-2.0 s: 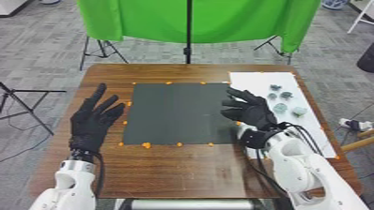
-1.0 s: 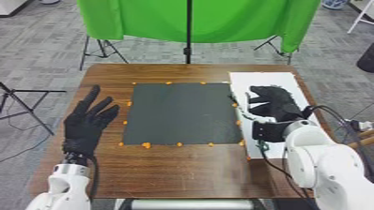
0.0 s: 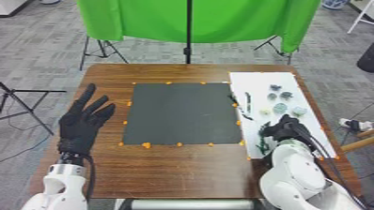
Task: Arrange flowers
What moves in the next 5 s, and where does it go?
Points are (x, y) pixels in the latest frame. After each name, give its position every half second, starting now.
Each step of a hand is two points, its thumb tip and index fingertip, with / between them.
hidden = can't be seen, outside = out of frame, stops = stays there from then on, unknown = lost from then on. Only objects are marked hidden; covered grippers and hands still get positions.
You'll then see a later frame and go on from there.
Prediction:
green leafy sprig: (264, 139) (252, 135) (240, 131) (233, 128) hidden (150, 126) stops
left hand: (114, 106)/(106, 97) (111, 104)/(103, 95) (107, 102)/(99, 93) (108, 98)/(100, 89) (113, 90)/(106, 81) (116, 81)/(109, 72) (114, 86)/(106, 76) (108, 96)/(100, 86) (106, 101)/(97, 92) stops
right hand: (263, 133)/(267, 129) (251, 129)/(255, 124) (240, 125)/(243, 119) (203, 117)/(206, 110) (156, 112)/(158, 105) (149, 120)/(150, 113) (165, 117)/(169, 110) (211, 104)/(220, 99) (262, 112)/(273, 108) (307, 131)/(315, 126) (309, 138)/(314, 132)

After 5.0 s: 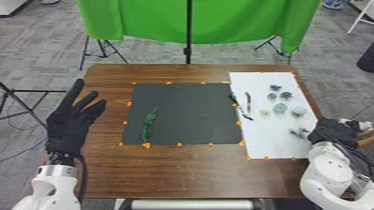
branching stem with buds: (309, 139) (257, 112) (181, 117) (164, 134) (172, 129) stops
long thin dark sprig: (240, 107) (240, 107) (240, 107) (240, 107) (240, 107) (240, 107) (240, 107) (240, 107) (240, 107) (240, 106) (230, 114)
right hand: (309, 138)/(314, 132) (259, 115)/(264, 110) (184, 118)/(186, 113) (167, 127)/(169, 121) (168, 125)/(171, 119) (187, 107)/(200, 100) (247, 103)/(258, 100) (234, 103)/(242, 99) (234, 104)/(239, 100) (236, 103)/(240, 99) (227, 112)/(231, 106)

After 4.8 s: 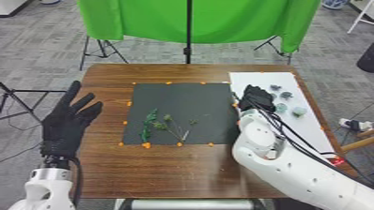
long thin dark sprig: (243, 106) (212, 125) (207, 127) (202, 128) stops
small cream flower: hidden (265, 112) (265, 112) (265, 112) (265, 112) (265, 112) hidden (233, 103) (175, 109) (132, 120) (134, 131)
left hand: (101, 104)/(93, 95) (100, 105)/(92, 96) (103, 104)/(95, 96) (103, 105)/(95, 96) (102, 106)/(93, 97) (101, 107)/(93, 98) (103, 106)/(95, 98) (99, 105)/(91, 96) (101, 90)/(92, 80) (103, 77)/(94, 67) (101, 79)/(93, 69)
right hand: (239, 106)/(243, 100) (209, 121)/(213, 114) (203, 124)/(206, 117) (202, 124)/(210, 116) (237, 116)/(246, 108) (264, 111)/(272, 104) (254, 114)/(259, 109) (236, 108)/(240, 102) (175, 113)/(175, 105) (134, 122)/(130, 113) (134, 127)/(132, 116)

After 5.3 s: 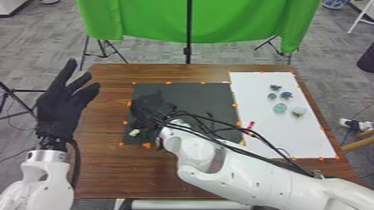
round light teal flower: (280, 109) (280, 109) (280, 109) hidden hidden hidden hidden hidden hidden hidden (155, 111)
left hand: (98, 85)/(90, 75) (95, 101)/(87, 92) (95, 106)/(87, 97) (95, 106)/(87, 97) (95, 106)/(87, 97) (93, 103)/(85, 94) (100, 91)/(92, 82) (108, 77)/(99, 67) (109, 79)/(101, 70) (112, 83)/(105, 73) (113, 81)/(106, 71)
right hand: (131, 124)/(132, 111) (211, 97)/(215, 86) (280, 100)/(288, 94) (273, 110)/(280, 105) (274, 110)/(279, 104) (211, 89)/(213, 83) (161, 96)/(161, 88) (153, 107)/(152, 99) (150, 109)/(152, 100) (146, 106)/(151, 99) (145, 103)/(146, 92)

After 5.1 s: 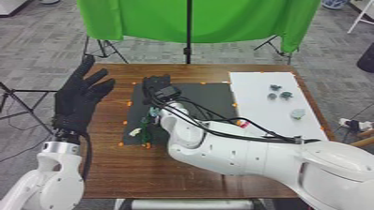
pale blue rose: (298, 114) (298, 114) hidden hidden hidden hidden hidden (168, 104) hidden hidden (164, 120)
left hand: (113, 81)/(106, 71) (100, 89)/(92, 80) (91, 113)/(82, 104) (92, 113)/(84, 105) (94, 113)/(86, 105) (95, 113)/(87, 106) (96, 112)/(88, 104) (100, 108)/(92, 100) (104, 105)/(96, 97) (104, 108)/(95, 100) (98, 112)/(90, 104)
right hand: (144, 102)/(145, 90) (137, 91)/(144, 82) (233, 76)/(242, 69) (256, 89)/(264, 83) (279, 102)/(286, 98) (272, 105)/(277, 101) (210, 102)/(214, 95) (162, 112)/(166, 104) (155, 120)/(159, 112) (155, 117)/(162, 108) (210, 97)/(218, 87)

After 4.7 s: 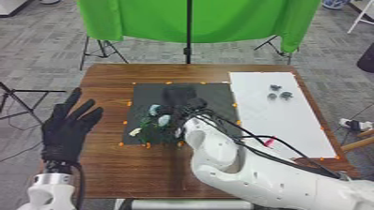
small lavender-grey flower: (272, 96) hidden hidden hidden hidden hidden (178, 125) stops
left hand: (102, 110)/(93, 101) (96, 114)/(88, 106) (97, 114)/(89, 106) (97, 113)/(90, 105) (98, 113)/(90, 105) (99, 112)/(91, 104) stops
right hand: (158, 110)/(165, 98) (245, 89)/(254, 80) (262, 94)/(269, 91) (242, 93)/(248, 88) (222, 91)/(226, 85) (192, 104)/(194, 97) (174, 120)/(177, 114) (173, 120)/(179, 112) (178, 113)/(186, 104) (250, 82)/(257, 75) (278, 83)/(286, 80)

